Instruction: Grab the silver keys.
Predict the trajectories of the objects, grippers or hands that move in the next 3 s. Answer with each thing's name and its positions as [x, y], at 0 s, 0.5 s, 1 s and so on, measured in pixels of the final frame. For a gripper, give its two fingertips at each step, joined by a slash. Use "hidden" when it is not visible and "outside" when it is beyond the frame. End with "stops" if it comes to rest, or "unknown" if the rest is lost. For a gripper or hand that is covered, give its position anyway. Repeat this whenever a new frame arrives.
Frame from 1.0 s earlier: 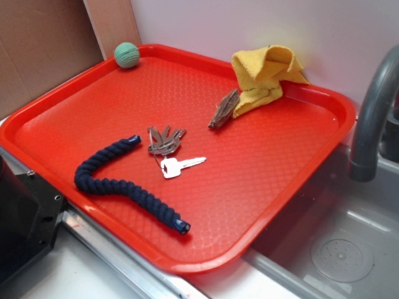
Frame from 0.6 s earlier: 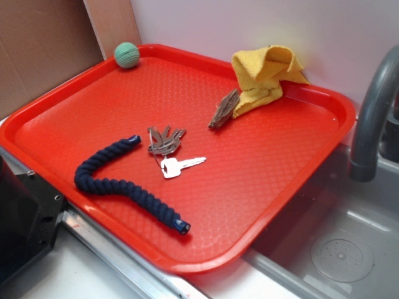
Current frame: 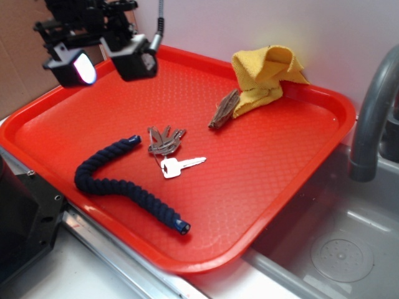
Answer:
bunch of silver keys: [171, 151] [171, 151] [171, 151] [171, 151] [171, 150] [174, 143] [126, 51]
robot's right gripper: [98, 83]/[146, 75] [110, 93]/[157, 81] [157, 148]/[206, 140] [147, 148]/[198, 137] [163, 151]/[186, 147] [171, 148]/[185, 147] [106, 29]/[117, 33]

